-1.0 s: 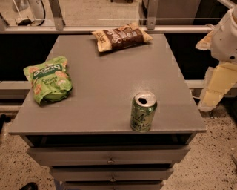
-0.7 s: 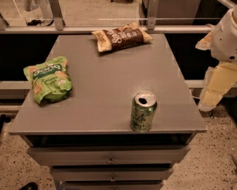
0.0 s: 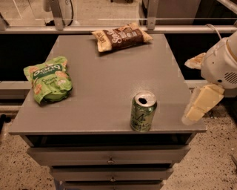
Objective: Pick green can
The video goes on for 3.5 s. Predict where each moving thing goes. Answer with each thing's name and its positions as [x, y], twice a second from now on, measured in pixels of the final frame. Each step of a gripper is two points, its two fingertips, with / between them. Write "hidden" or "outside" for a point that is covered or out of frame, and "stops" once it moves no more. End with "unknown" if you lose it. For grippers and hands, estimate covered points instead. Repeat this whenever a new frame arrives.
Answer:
green soda can: [143, 111] [143, 111] [143, 111] [143, 111] [144, 112] [144, 111] [155, 94] [166, 77]
robot gripper: [185, 64]/[185, 122] [172, 72]/[170, 129] [160, 76]/[156, 132] [152, 85]/[147, 129] [143, 94]/[138, 125] [138, 100]/[132, 122] [150, 83]/[143, 103] [161, 67]/[154, 86]

